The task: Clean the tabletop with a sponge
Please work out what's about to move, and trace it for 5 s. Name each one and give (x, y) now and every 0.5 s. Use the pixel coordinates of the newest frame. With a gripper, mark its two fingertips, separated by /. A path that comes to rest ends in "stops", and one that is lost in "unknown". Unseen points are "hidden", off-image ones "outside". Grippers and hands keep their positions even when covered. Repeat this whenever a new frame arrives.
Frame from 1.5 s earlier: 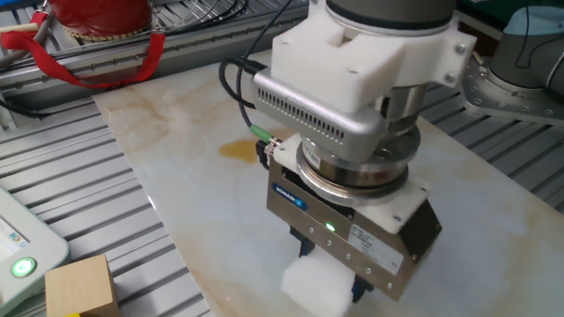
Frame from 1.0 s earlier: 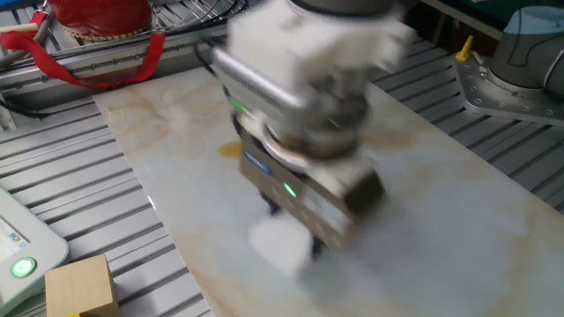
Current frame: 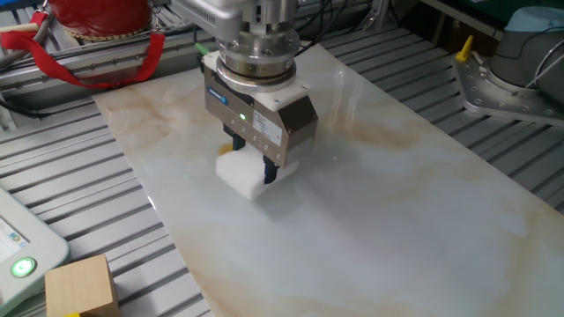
white sponge: (256, 169) (258, 167) (260, 166) (260, 168) (258, 175) (257, 180) (260, 183) (266, 183) (271, 181) stops
gripper: (256, 167)/(253, 164) (255, 164)/(252, 161) (259, 163)/(257, 160) (258, 165)/(256, 162) (257, 171)/(254, 168) (254, 176)/(251, 173) (257, 178)/(254, 175) (264, 181)/(262, 178) (270, 179)/(267, 176) stops

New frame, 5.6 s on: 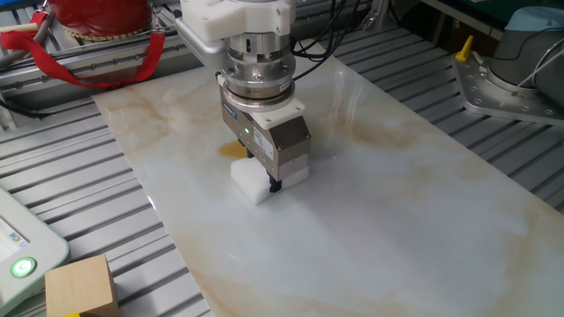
white sponge: (269, 176) (267, 174) (266, 171) (265, 169) (263, 167) (261, 164) (259, 162) (256, 158) (255, 154) (252, 150) (251, 148)
gripper: (267, 174)/(264, 171) (266, 170)/(263, 167) (265, 168)/(262, 165) (263, 166)/(261, 164) (262, 164)/(259, 162) (260, 163)/(258, 160) (258, 160)/(256, 157) (256, 157)/(254, 154) (253, 152)/(250, 149) (250, 147)/(247, 144) (249, 145)/(246, 143)

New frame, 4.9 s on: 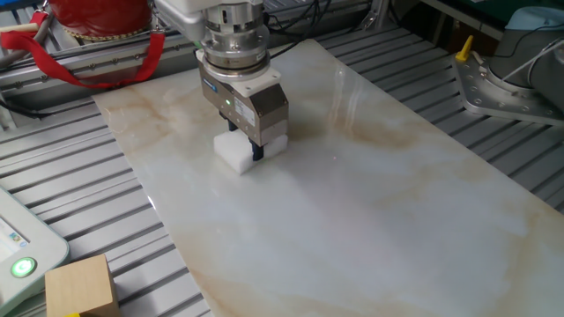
white sponge: (250, 147) (252, 152) (255, 158) (257, 163) (257, 162) (254, 160) (252, 156) (249, 152) (247, 149) (245, 145) (242, 141)
gripper: (249, 145)/(246, 143) (251, 149)/(248, 147) (255, 157)/(252, 154) (257, 162)/(254, 159) (255, 161)/(253, 158) (253, 158)/(250, 155) (250, 155)/(248, 152) (248, 151)/(245, 149) (246, 148)/(243, 146) (243, 144)/(241, 142) (241, 140)/(238, 137)

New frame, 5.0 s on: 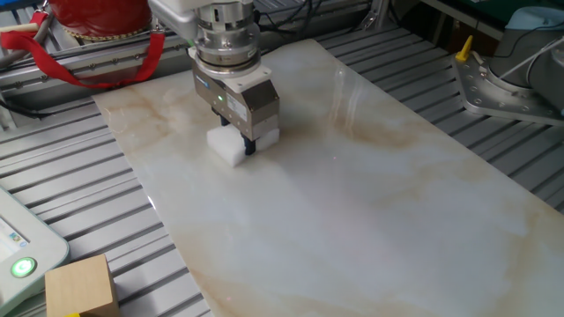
white sponge: (242, 141) (240, 135) (237, 129) (234, 121) (232, 114) (229, 107) (227, 100) (248, 120) (272, 144) (275, 151) (260, 145)
gripper: (241, 139)/(238, 137) (237, 133)/(235, 131) (235, 126)/(232, 124) (232, 118)/(229, 116) (230, 110)/(227, 108) (217, 92)/(215, 90) (219, 90)/(216, 88) (252, 120)/(249, 118) (279, 148)/(275, 145) (277, 149)/(273, 146) (257, 140)/(254, 137)

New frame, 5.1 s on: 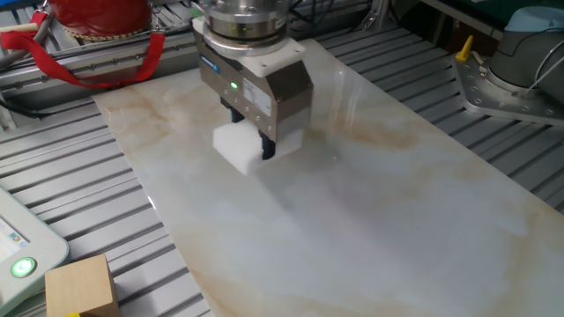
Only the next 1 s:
white sponge: (256, 144) (243, 144) (236, 148)
gripper: (258, 140)/(255, 138) (244, 140)/(241, 137) (235, 144)/(232, 141)

